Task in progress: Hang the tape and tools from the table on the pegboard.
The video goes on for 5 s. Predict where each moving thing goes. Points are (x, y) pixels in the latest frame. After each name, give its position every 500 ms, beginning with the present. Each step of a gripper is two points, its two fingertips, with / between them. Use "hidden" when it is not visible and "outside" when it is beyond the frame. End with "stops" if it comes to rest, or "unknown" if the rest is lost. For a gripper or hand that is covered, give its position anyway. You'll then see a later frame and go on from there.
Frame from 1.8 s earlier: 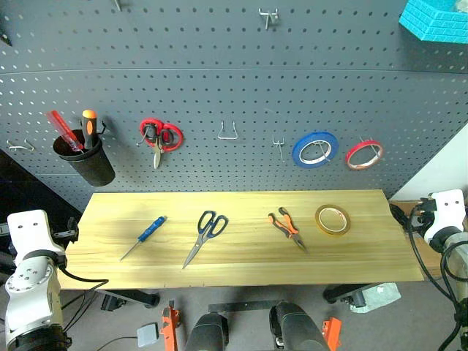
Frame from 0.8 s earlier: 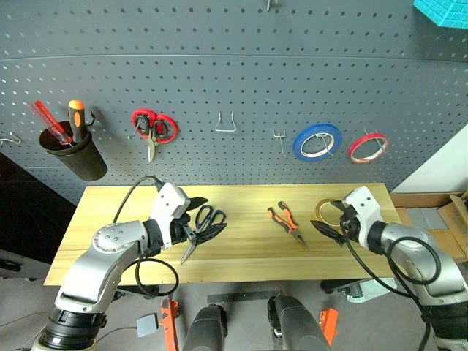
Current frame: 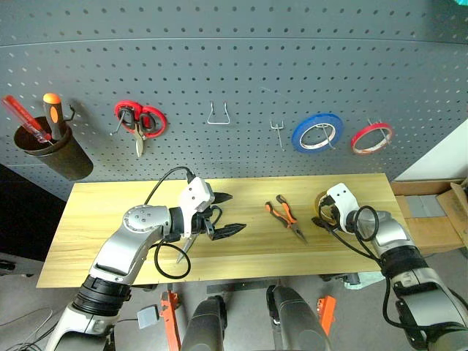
yellow tape roll: (331, 205) (331, 206) (326, 210) (312, 182) (294, 150) (288, 148) (283, 146) (278, 147) (275, 148) stops
orange and black pliers: (285, 216) (285, 216) (285, 215) (284, 214) (284, 214) (284, 214) (284, 214) (281, 213) (280, 213) (278, 211) (261, 206)
left gripper: (233, 197)/(247, 224) (234, 204)/(246, 235) (223, 209)/(235, 240) (215, 198)/(229, 229) (212, 188)/(228, 217) (204, 192)/(219, 222) (196, 197)/(210, 227) (198, 199)/(210, 232) (205, 198)/(215, 232) (195, 196)/(209, 228) (174, 199)/(194, 227)
right gripper: (312, 219)/(331, 204) (316, 215)/(327, 207) (312, 223)/(320, 218) (294, 203)/(300, 196) (275, 180)/(281, 169) (272, 201)/(286, 184) (268, 223)/(290, 200) (271, 230)/(293, 213) (272, 224)/(291, 213) (276, 220)/(287, 214) (258, 215)/(269, 205)

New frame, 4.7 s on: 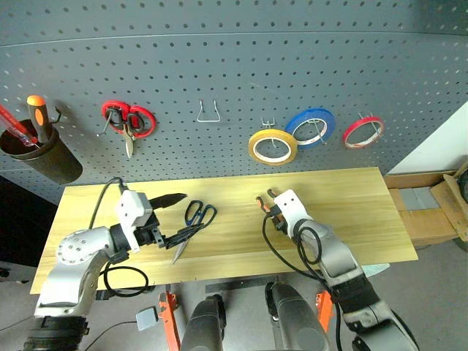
yellow tape roll: (273, 147) (271, 146) (273, 146) (276, 146) (277, 146) (279, 146) (277, 146) (278, 146) (281, 146) (284, 146) (285, 146)
orange and black pliers: (276, 210) (250, 203) (229, 140) (208, 101) (186, 66) (175, 51) (183, 57) (187, 56) (198, 77) (210, 90) (213, 102)
left gripper: (187, 195)/(204, 224) (165, 201)/(187, 228) (162, 180)/(187, 204) (161, 173)/(189, 195) (164, 167)/(192, 191) (169, 164)/(197, 188) (174, 161)/(202, 185) (177, 156)/(205, 179) stops
right gripper: (276, 219)/(284, 214) (246, 213)/(259, 200) (225, 154)/(242, 139) (203, 118)/(222, 102) (181, 83)/(201, 66) (169, 66)/(190, 48) (176, 73)/(199, 56) (181, 73)/(203, 56) (193, 92)/(212, 76) (203, 102)/(224, 87) (195, 110)/(229, 85)

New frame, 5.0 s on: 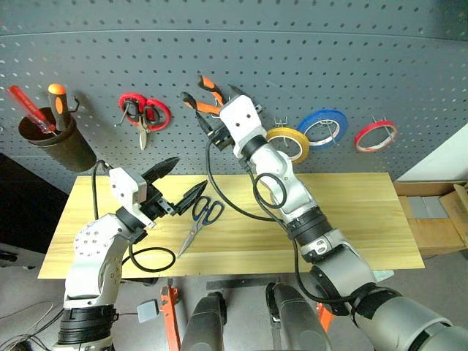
yellow tape roll: (285, 146) (287, 146) (288, 146) (287, 145) (284, 144) (286, 144) (288, 144) (290, 144) stops
orange and black pliers: (213, 102) (215, 102) (216, 103) (217, 102) (216, 100) (216, 100) (216, 100) (216, 100) (218, 100) (223, 100) (224, 99)
blue-handled scissors: (203, 221) (203, 221) (204, 220) (205, 220) (204, 219) (205, 219) (203, 218) (199, 206) (170, 180) (144, 149) (134, 136)
left gripper: (180, 157)/(208, 180) (174, 181)/(202, 199) (169, 204)/(197, 218) (176, 220)/(204, 232) (184, 224)/(208, 234) (191, 221)/(213, 227) (192, 225)/(200, 229) (189, 214)/(197, 216) (165, 193)/(173, 195) (143, 169)/(152, 170) (139, 157)/(147, 159)
right gripper: (195, 110)/(229, 85) (227, 155)/(252, 127) (259, 199)/(275, 169) (270, 234)/(280, 201) (264, 251)/(273, 217) (263, 250)/(271, 216) (264, 246)/(273, 213) (265, 242)/(274, 208) (264, 237)/(272, 202) (264, 235)/(270, 198) (256, 216)/(265, 176)

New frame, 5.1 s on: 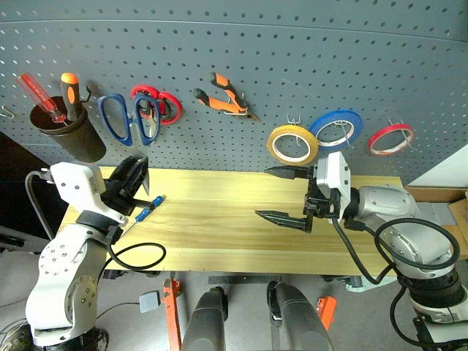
orange and black pliers: (224, 99) (224, 99) (223, 99) (220, 99) (222, 99) (220, 99) (215, 99) (212, 99) (219, 99) (223, 99) (224, 99)
blue-handled scissors: (133, 134) (148, 139) (153, 137) (144, 131) (143, 130) (148, 130) (140, 132) (138, 132) (147, 130) (150, 129) (151, 128)
blue screwdriver: (144, 214) (144, 214) (143, 214) (141, 215) (143, 214) (144, 217) (140, 231) (136, 241) (113, 199) (79, 133) (44, 72)
left gripper: (139, 155)/(147, 157) (152, 159)/(160, 162) (156, 154)/(170, 157) (135, 187)/(168, 196) (128, 201)/(158, 209) (142, 205)/(167, 212) (148, 211)/(164, 216) (146, 210)/(155, 214) (114, 170)/(128, 173) (58, 91)/(78, 93) (12, 17)/(24, 18)
right gripper: (254, 211)/(264, 170) (255, 214)/(265, 174) (254, 212)/(265, 173) (254, 218)/(264, 181) (241, 224)/(256, 196) (243, 223)/(259, 195) (246, 222)/(262, 194) (249, 219)/(264, 190) (249, 218)/(261, 184) stops

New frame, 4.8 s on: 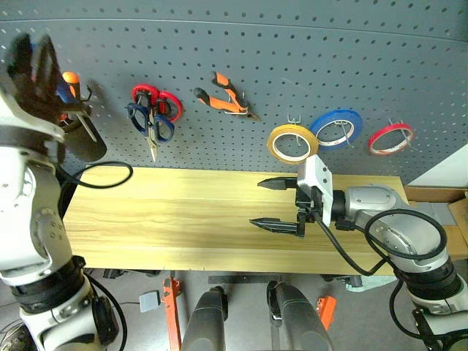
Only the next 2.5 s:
blue screwdriver: (64, 91) (26, 56) (38, 75) (71, 105) (69, 117) (81, 119)
left gripper: (25, 34)/(47, 35) (0, 3)/(5, 3) (0, 18)/(20, 18) (0, 43)/(43, 34) (129, 73)/(167, 81) (178, 159)/(210, 173)
right gripper: (249, 220)/(257, 184) (250, 220)/(258, 184) (251, 219)/(260, 184) (251, 220)/(260, 185) (255, 227)/(264, 191) (279, 239)/(289, 205)

